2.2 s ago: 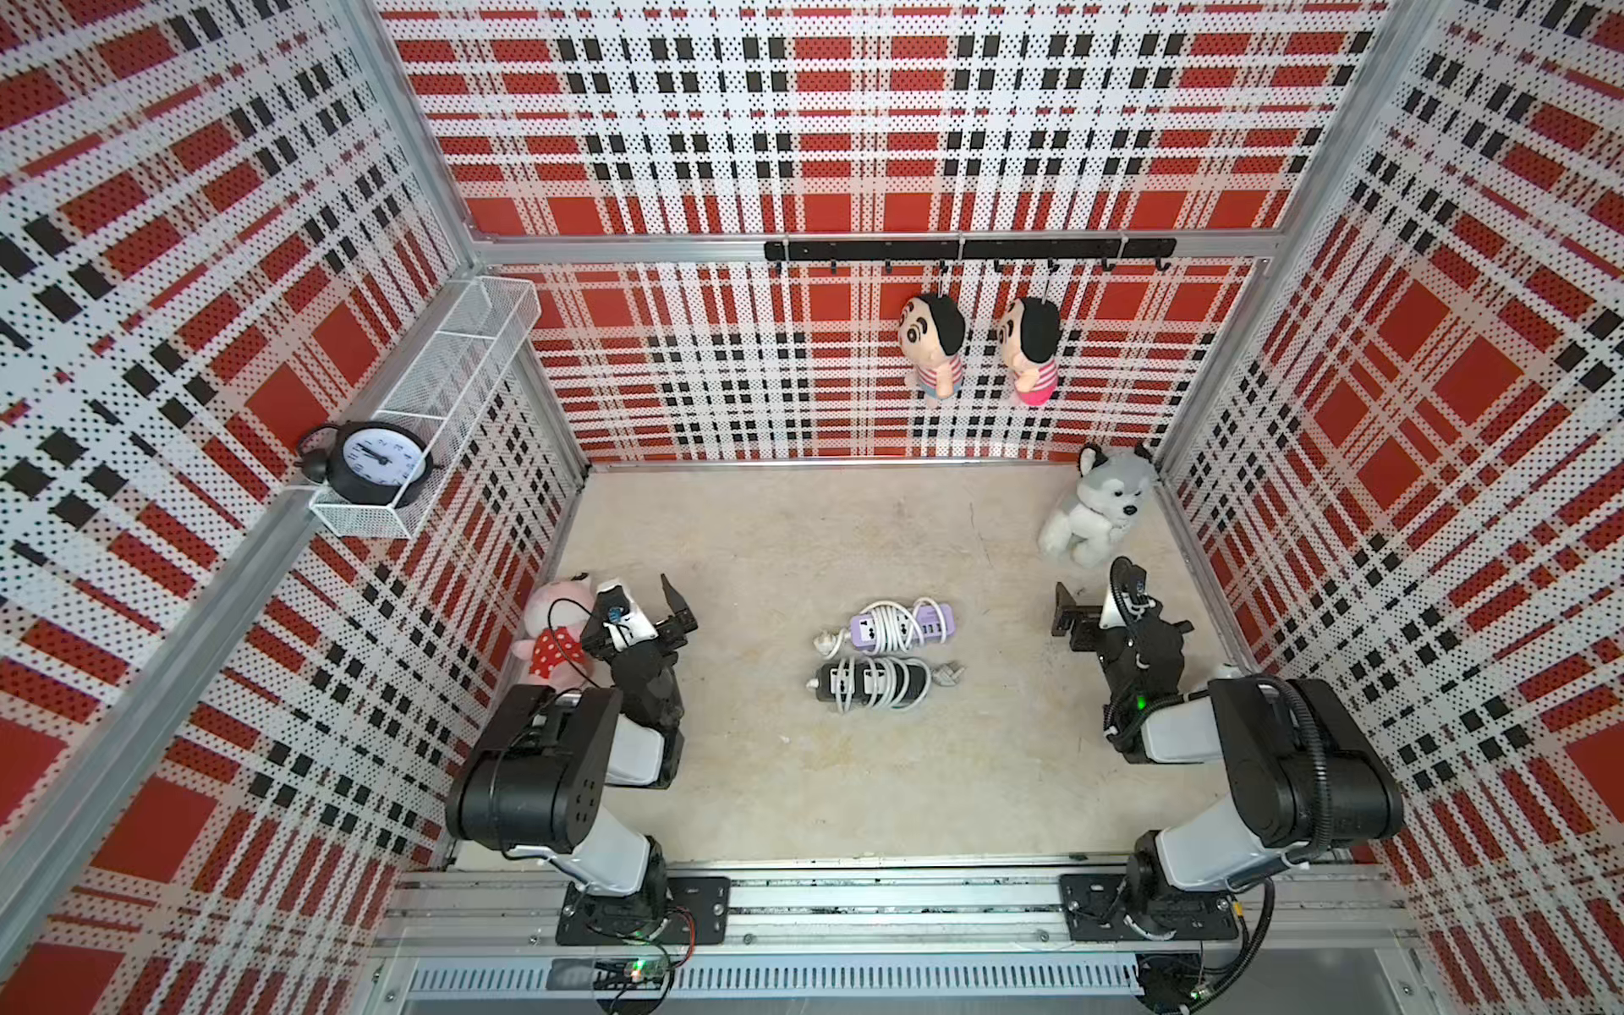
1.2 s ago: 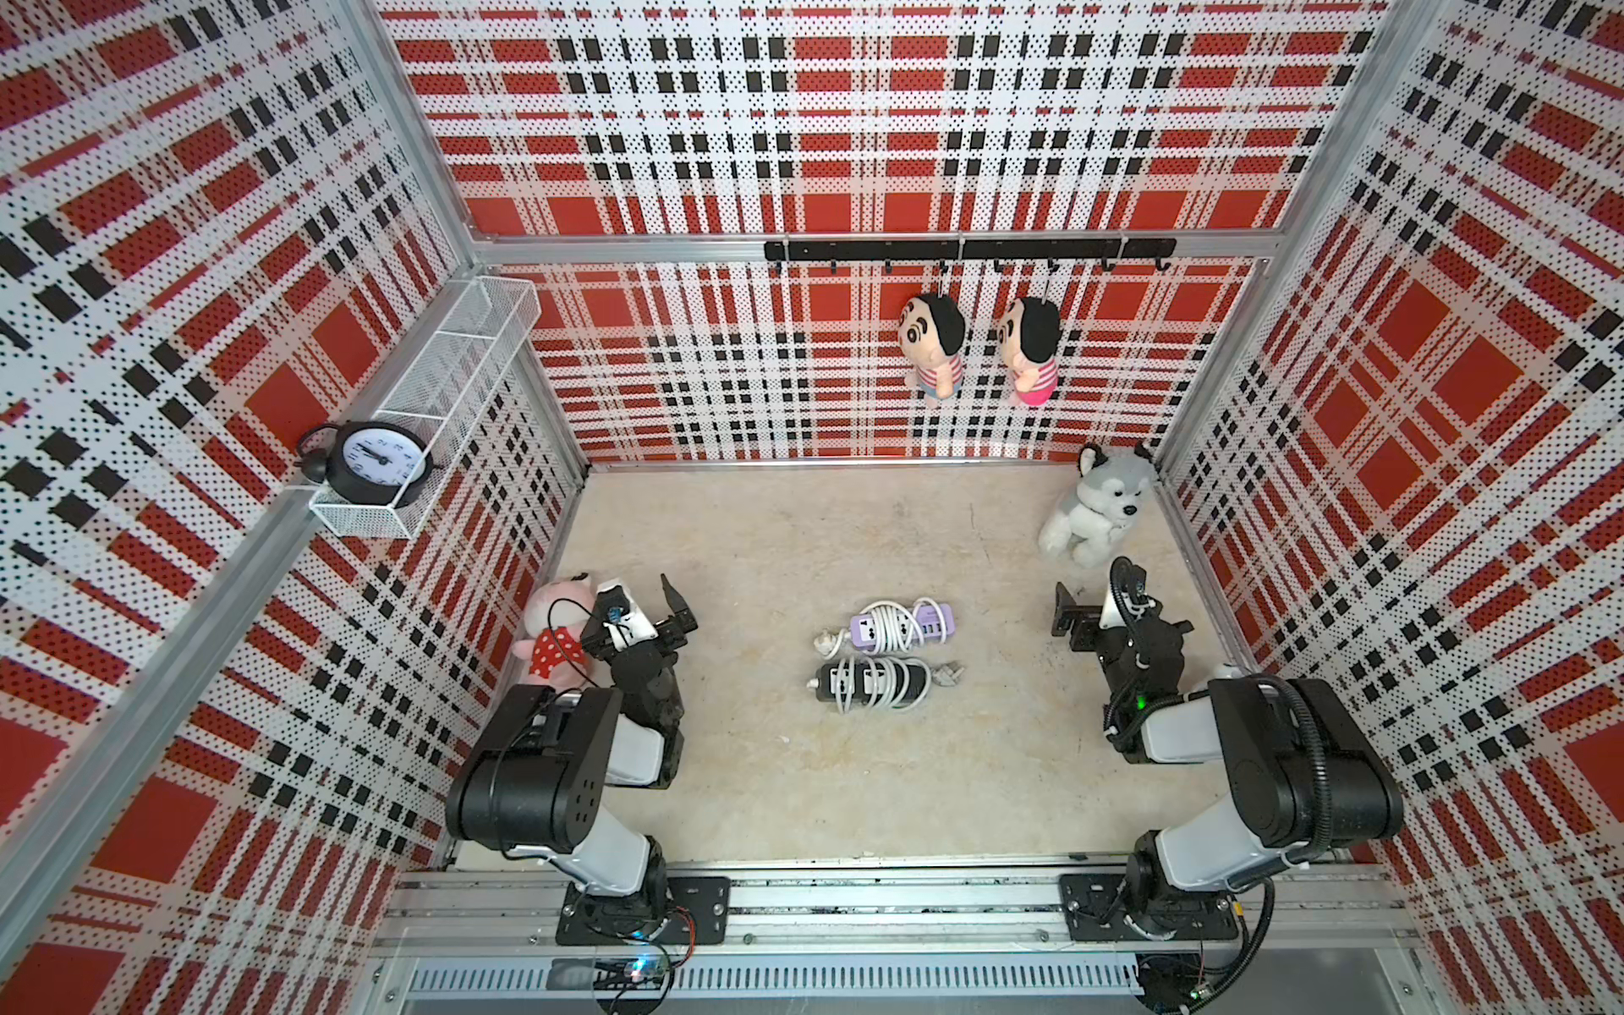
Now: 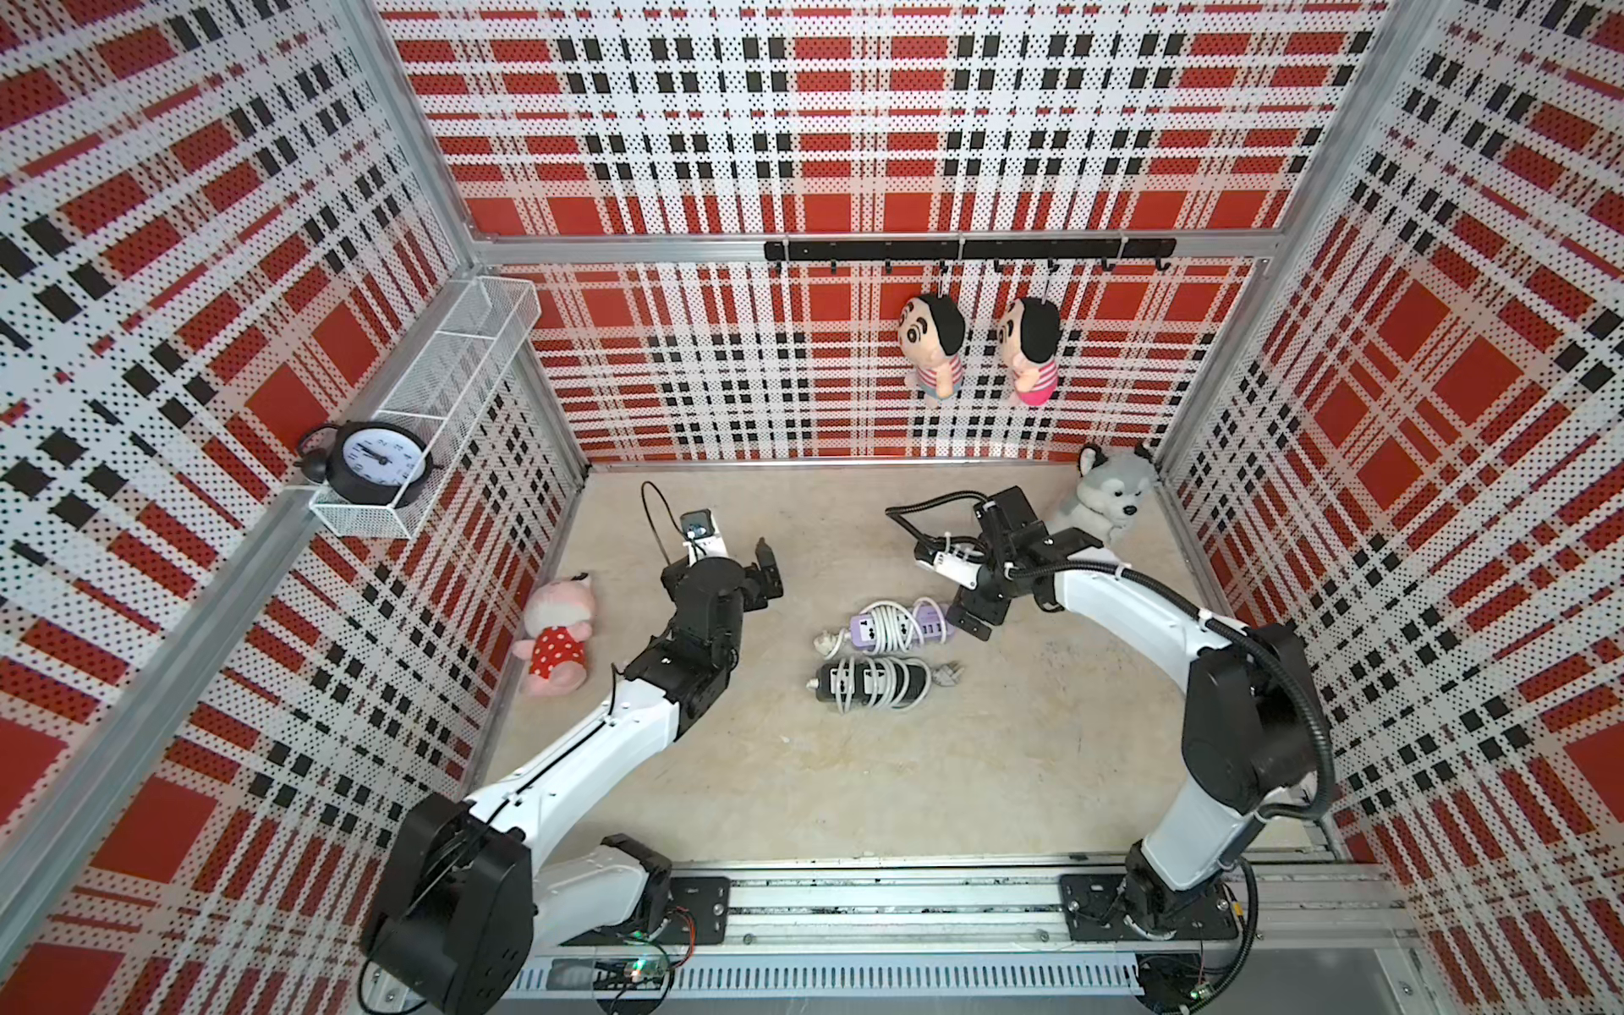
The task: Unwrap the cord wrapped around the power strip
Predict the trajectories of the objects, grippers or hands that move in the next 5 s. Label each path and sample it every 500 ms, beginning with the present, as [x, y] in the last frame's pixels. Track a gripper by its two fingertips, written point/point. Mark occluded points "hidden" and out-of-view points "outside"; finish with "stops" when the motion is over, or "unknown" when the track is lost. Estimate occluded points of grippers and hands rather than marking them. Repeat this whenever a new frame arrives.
purple power strip with white cord: [893, 627] [893, 627] [890, 625] [884, 614] [891, 585] [895, 594] [898, 600] [900, 599] [911, 593] [913, 571] [917, 580]
robot's left gripper: [697, 556]/[762, 544] [685, 565]/[747, 546] [683, 564]/[744, 543] [681, 566]/[741, 543] [698, 570]/[751, 546] [741, 588]/[781, 579] [742, 585]/[785, 577] [741, 582]/[783, 574] [734, 567]/[772, 560] [764, 553]/[789, 555] [798, 500]/[849, 526]
robot's right gripper: [950, 622]/[972, 567] [926, 642]/[936, 591] [919, 648]/[926, 608] [917, 642]/[926, 610] [919, 605]/[935, 579] [916, 618]/[936, 592] [896, 620]/[926, 582] [893, 627]/[917, 596] [899, 622]/[921, 598] [900, 591]/[922, 572] [902, 614]/[926, 598]

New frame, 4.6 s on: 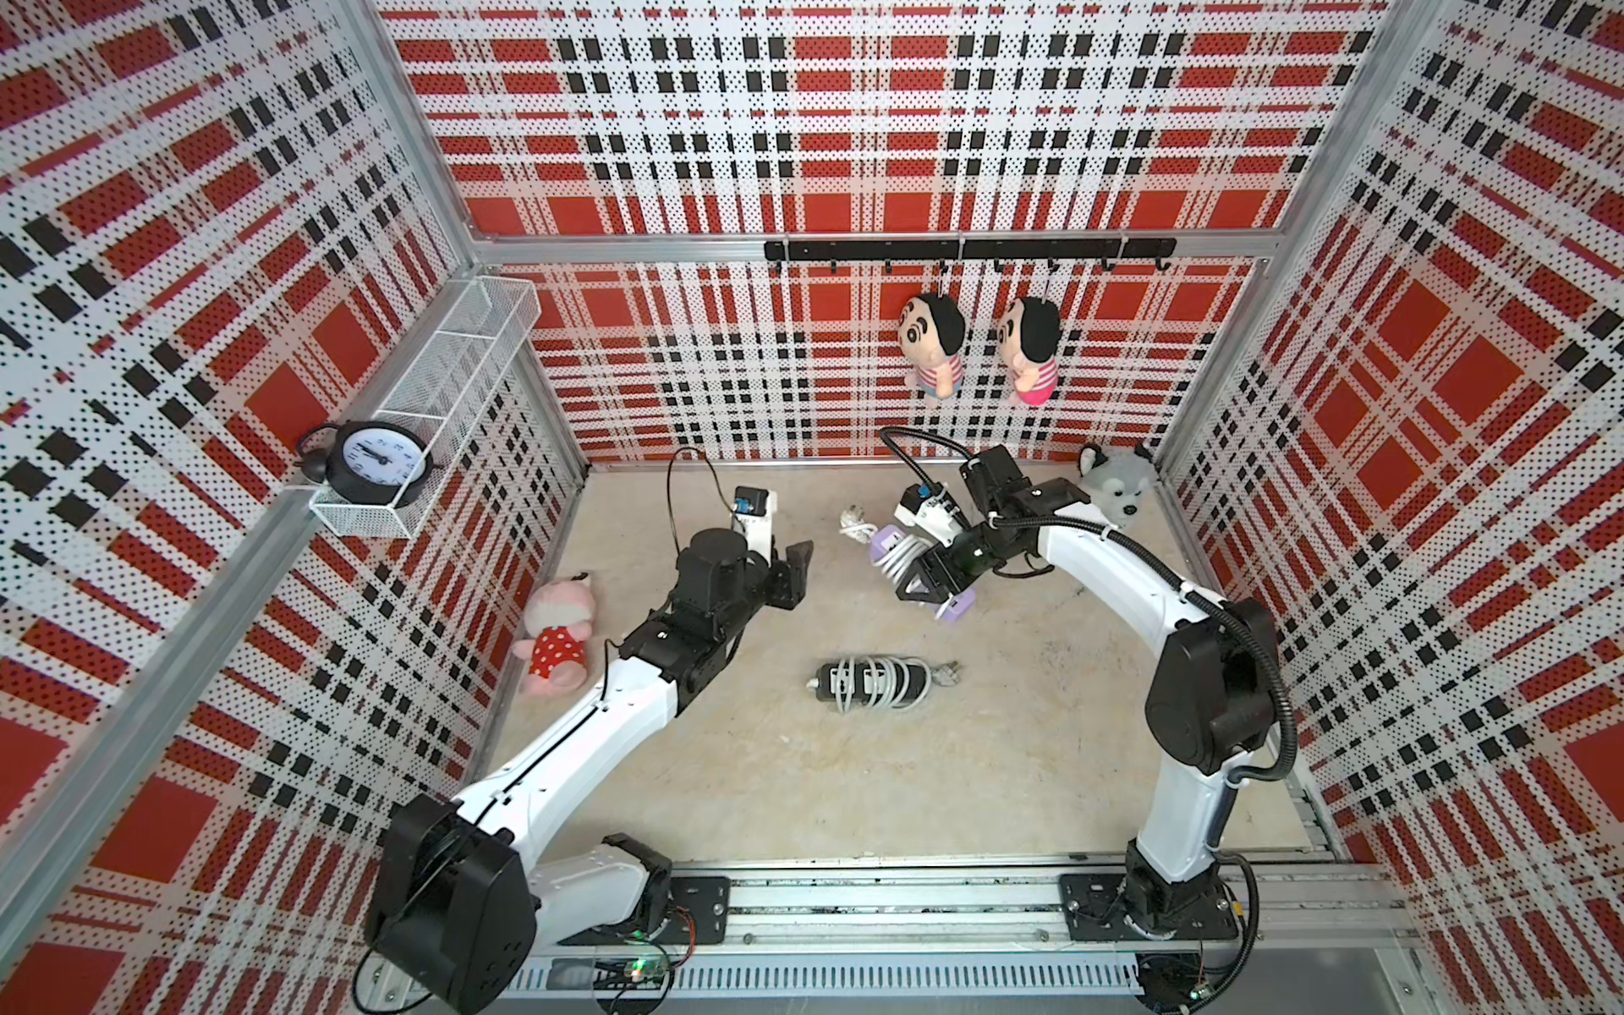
purple power strip with white cord: [913, 566] [918, 584] [921, 596] [923, 606] [924, 613] [924, 616] [924, 618] [926, 622] [922, 622] [908, 618] [906, 622]
robot's left gripper: [772, 540]/[809, 546] [804, 498]/[855, 529] [822, 518]/[871, 556] [830, 546]/[870, 582] [835, 573]/[860, 598] [817, 555]/[855, 595] [834, 563]/[852, 585] [848, 577]/[851, 581] [837, 577]/[839, 580] [820, 555]/[821, 557] [820, 553]/[826, 565]
robot's right gripper: [899, 594]/[922, 577] [903, 617]/[926, 601] [904, 628]/[925, 613] [909, 639]/[928, 623] [909, 637]/[927, 621] [908, 640]/[926, 625] [909, 645]/[926, 629] [917, 644]/[932, 627] [917, 652]/[924, 633] [901, 648]/[901, 628] [904, 654]/[901, 634]

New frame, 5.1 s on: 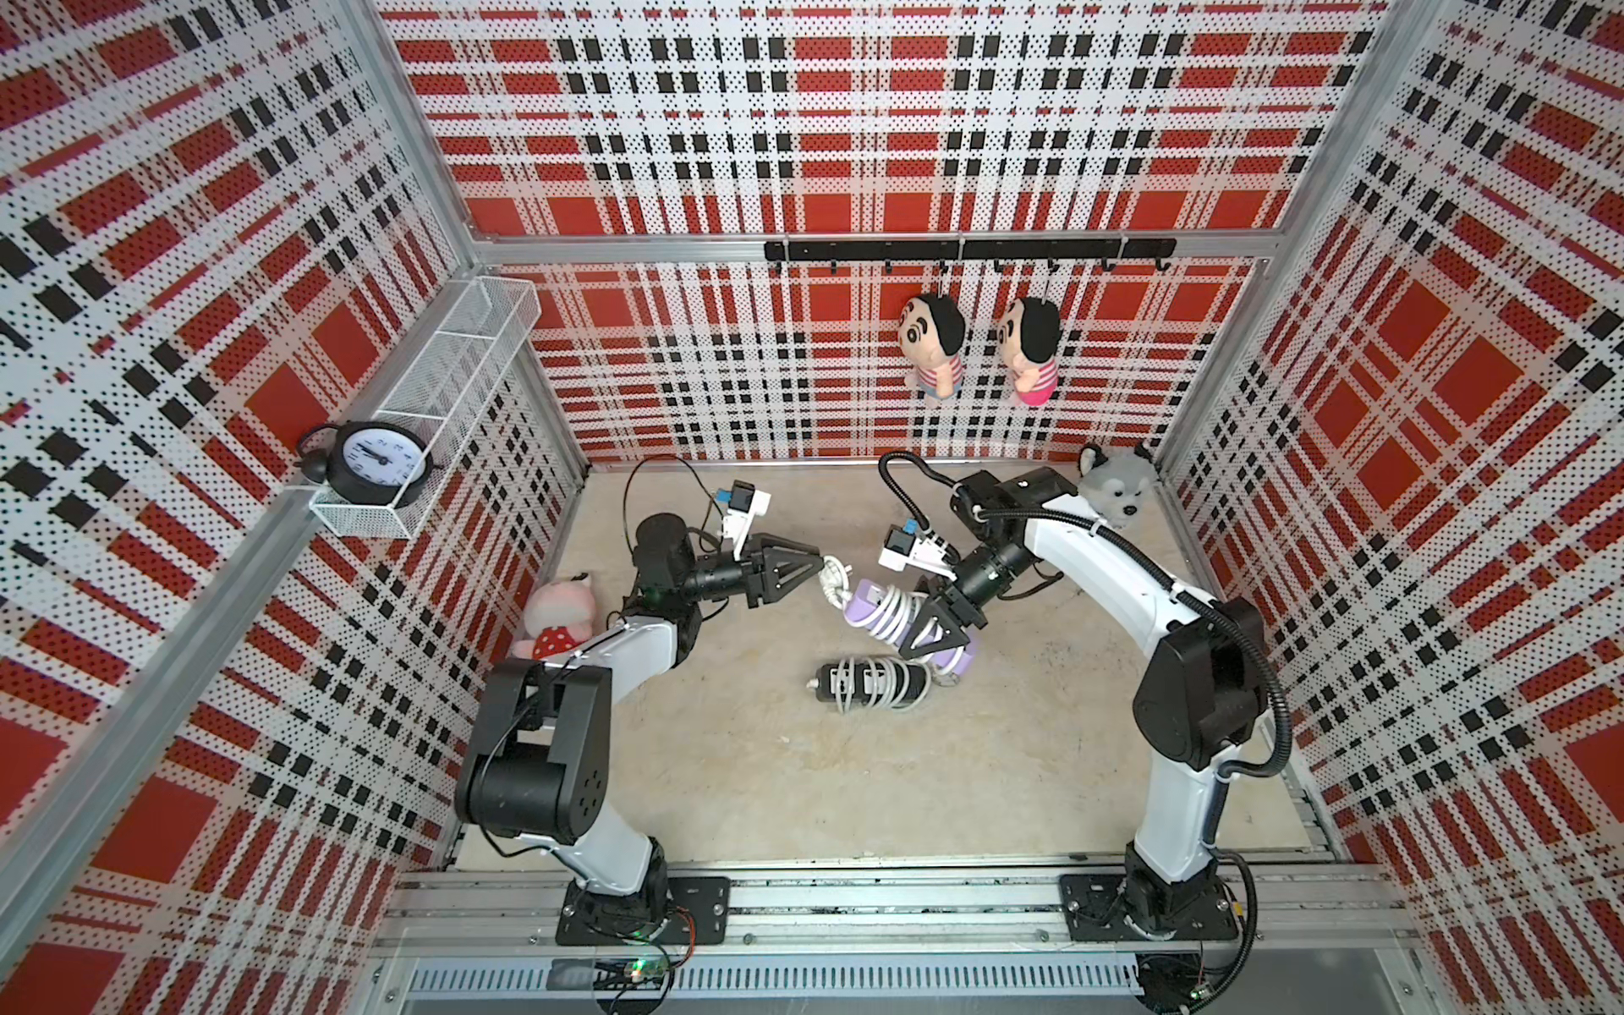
purple power strip with white cord: [903, 622] [893, 627] [916, 606] [914, 612] [913, 616] [916, 619] [908, 577] [888, 555] [870, 553] [881, 552] [861, 569]
robot's left gripper: [819, 553]/[823, 563] [817, 542]/[817, 543] [748, 471]/[783, 487] [778, 519]/[807, 539] [797, 530]/[821, 554] [808, 545]/[830, 572] [773, 532]/[812, 545] [836, 551]/[865, 545] [844, 529]/[867, 524] stops
robot's right gripper: [902, 655]/[898, 635] [893, 657]/[888, 636] [912, 639]/[912, 618] [915, 644]/[911, 623] [911, 648]/[907, 630] [912, 650]/[909, 632] [892, 611]/[907, 593] [861, 582]/[881, 556] [846, 590]/[865, 557] [857, 579]/[878, 549] [892, 579]/[924, 548]

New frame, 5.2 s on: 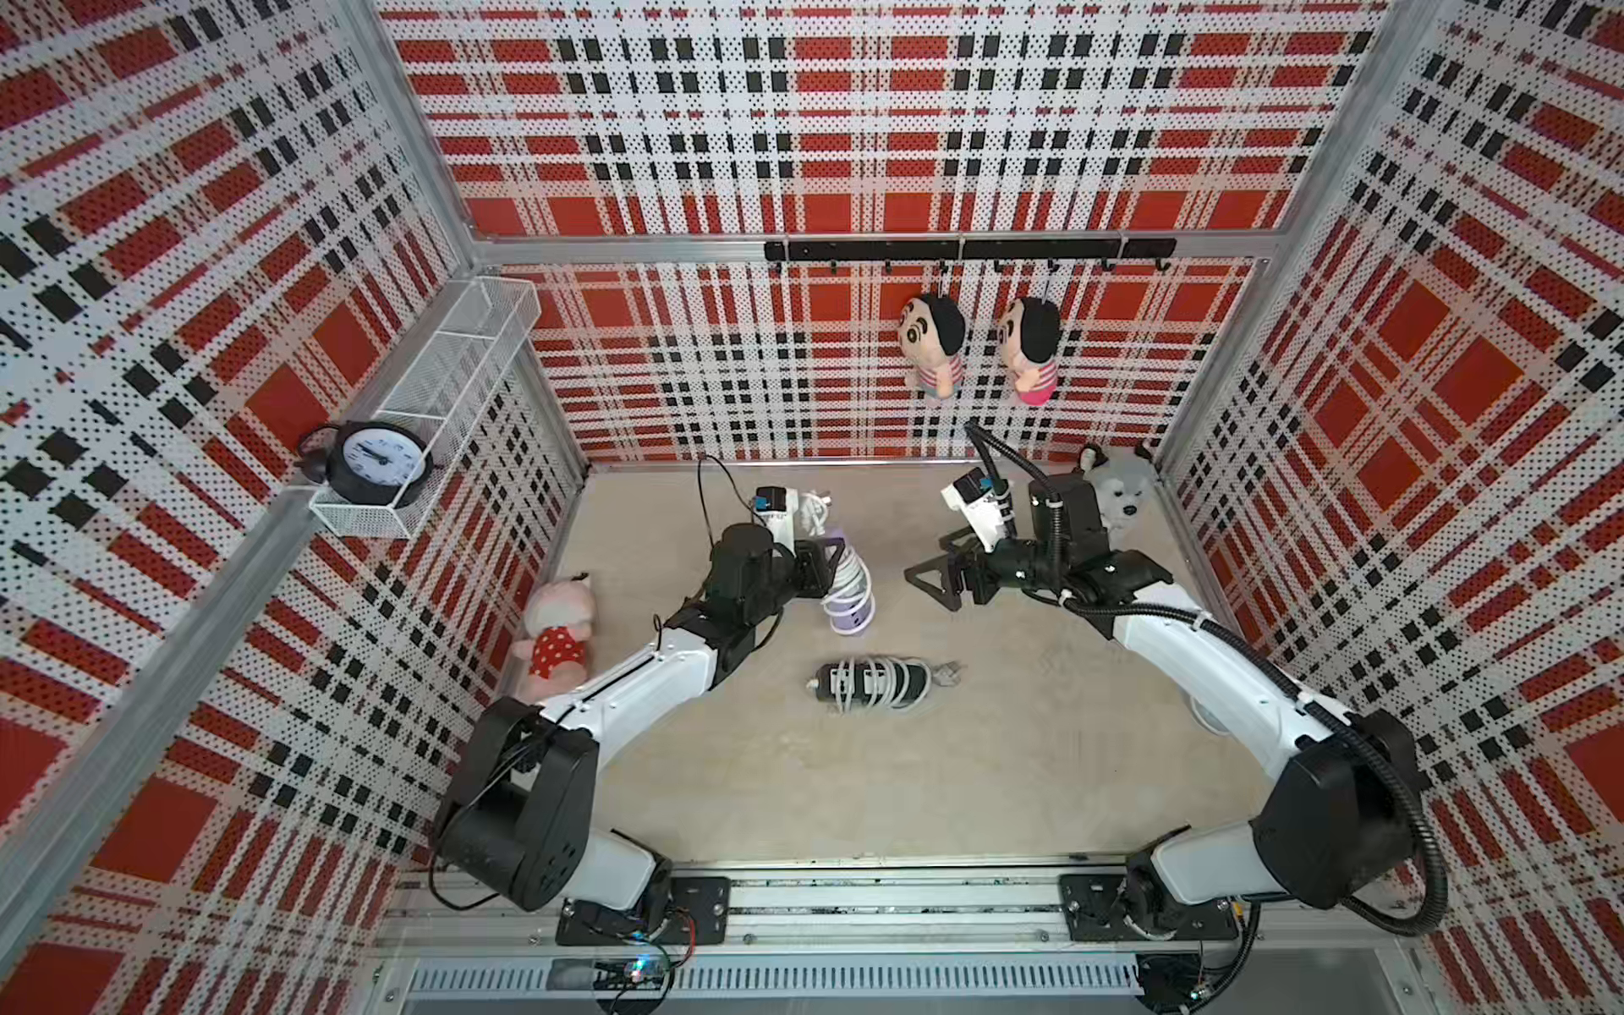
purple power strip with white cord: [843, 581] [858, 604] [858, 604] [858, 605] [860, 606] [874, 617] [876, 618] [868, 611] [852, 591] [868, 600] [869, 606]
robot's left gripper: [825, 545]/[844, 544] [850, 562]/[871, 569] [856, 565]/[876, 574] [857, 566]/[878, 575] [861, 567]/[881, 577] [870, 577]/[888, 590] [866, 574]/[884, 586] [847, 564]/[866, 575] [845, 549]/[865, 559] [865, 559]/[884, 569] [869, 562]/[888, 573]
robot's right gripper: [907, 575]/[940, 545] [882, 507]/[891, 499] [873, 536]/[880, 531] [869, 534]/[879, 526] [875, 530]/[878, 527] [900, 532]/[902, 532] [905, 534]/[906, 534] [940, 520]/[941, 520] [948, 505]/[963, 504] [902, 509]/[909, 507] [891, 507]/[898, 504]

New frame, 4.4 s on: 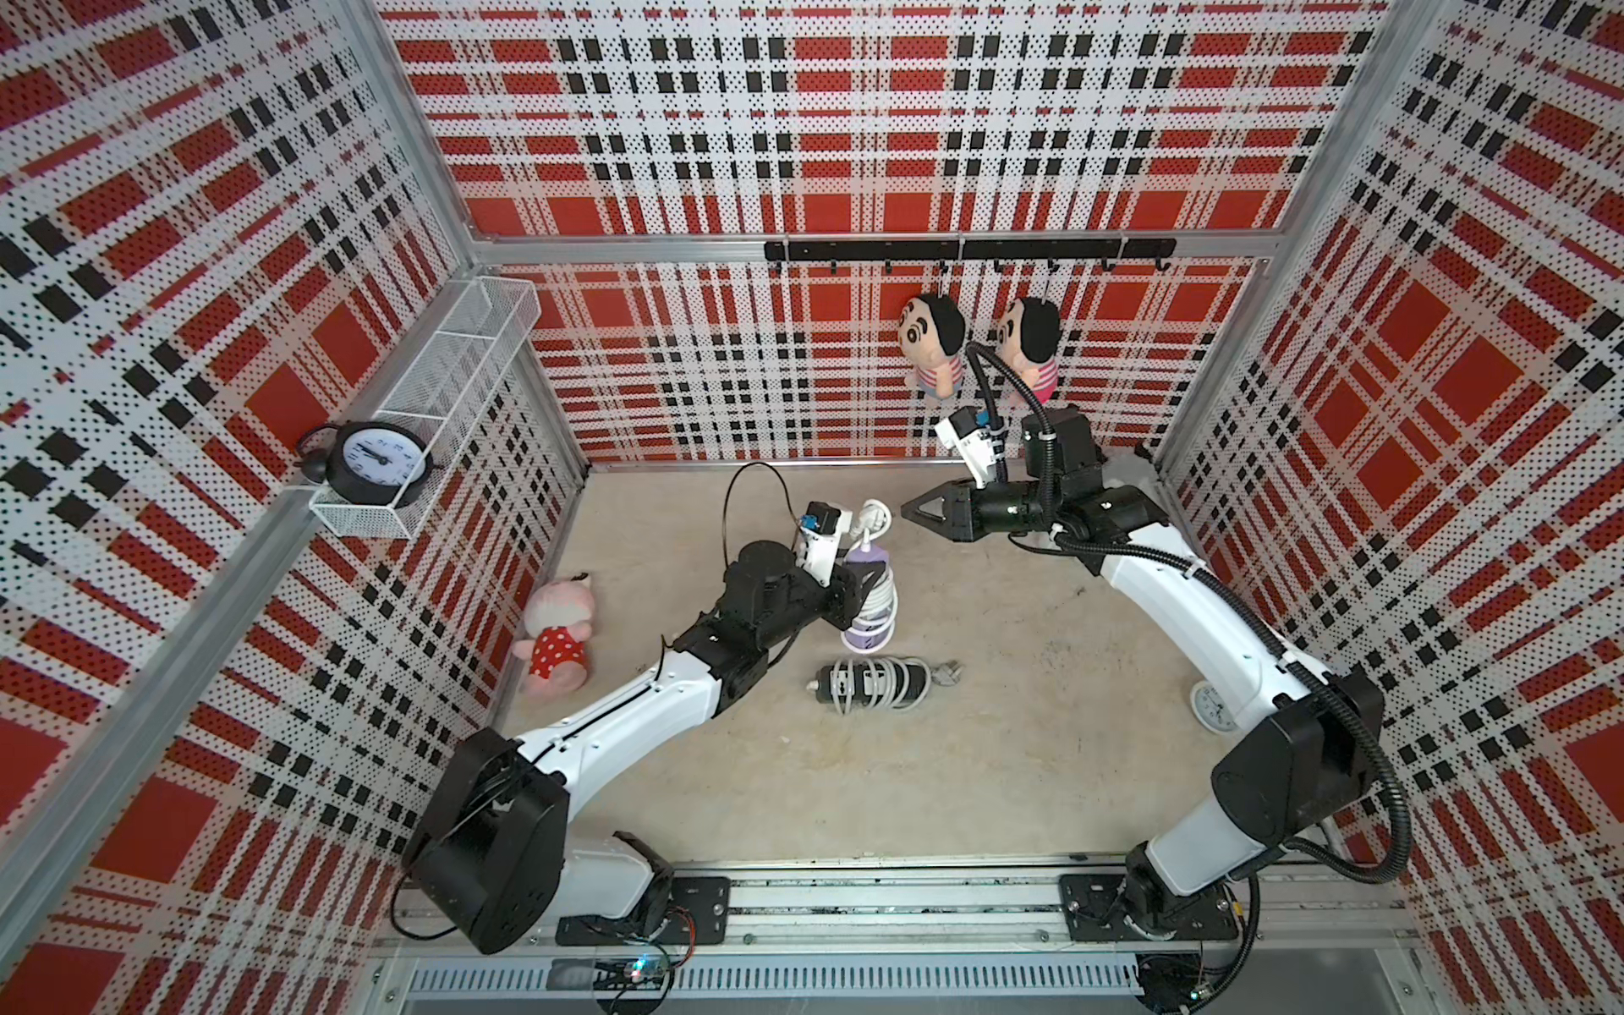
purple power strip with white cord: [868, 599] [869, 605] [870, 612] [867, 612] [866, 618] [869, 633] [874, 637] [873, 623] [864, 569] [866, 559] [876, 572]
robot's left gripper: [864, 556]/[883, 566] [867, 563]/[887, 573] [872, 569]/[891, 581] [871, 569]/[890, 582] [865, 572]/[885, 584] [858, 587]/[878, 597] [854, 588]/[872, 595] [859, 586]/[881, 594] [853, 528]/[878, 535] [838, 527]/[862, 531] [860, 533]/[883, 539]
robot's right gripper: [903, 511]/[908, 509] [893, 503]/[900, 500] [887, 512]/[897, 508] [885, 517]/[888, 515] [887, 517]/[889, 516] [894, 542]/[896, 542] [893, 547]/[895, 548] [901, 548]/[903, 549] [917, 593]/[918, 593] [913, 538]/[927, 538] [879, 529]/[887, 529]

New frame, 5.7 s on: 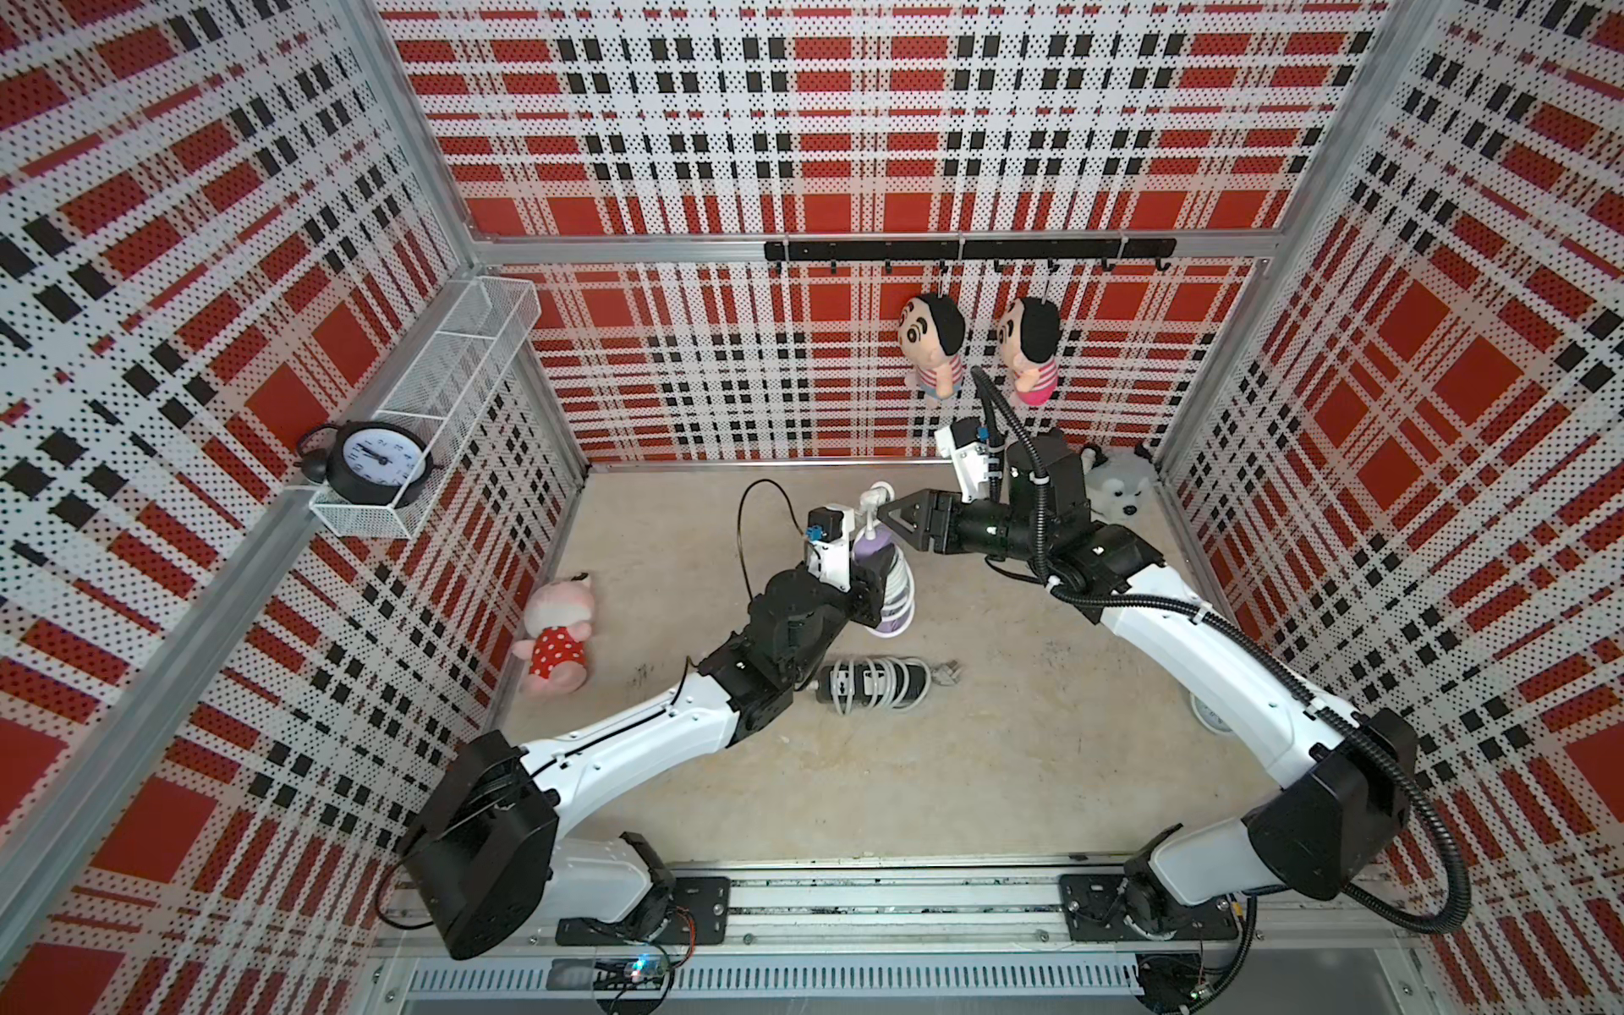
purple power strip with white cord: [883, 581] [887, 584] [886, 583] [887, 586] [884, 596] [848, 603] [850, 606] [850, 604] [851, 605] [858, 605] [865, 604]
robot's left gripper: [868, 542]/[891, 548] [871, 544]/[895, 551] [874, 543]/[898, 550] [879, 549]/[902, 557] [886, 544]/[906, 557] [875, 579]/[886, 601] [879, 585]/[886, 610] [884, 586]/[890, 611] [887, 589]/[892, 614] [893, 585]/[898, 611] [904, 567]/[910, 594]
robot's right gripper: [877, 513]/[900, 514] [878, 503]/[903, 504] [875, 507]/[888, 509] [878, 512]/[888, 516] [922, 478]/[946, 479] [937, 525]/[961, 517] [898, 560]/[919, 554] [901, 572]/[915, 568] [905, 575]/[911, 573] [913, 565]/[919, 569] [926, 540]/[930, 548]

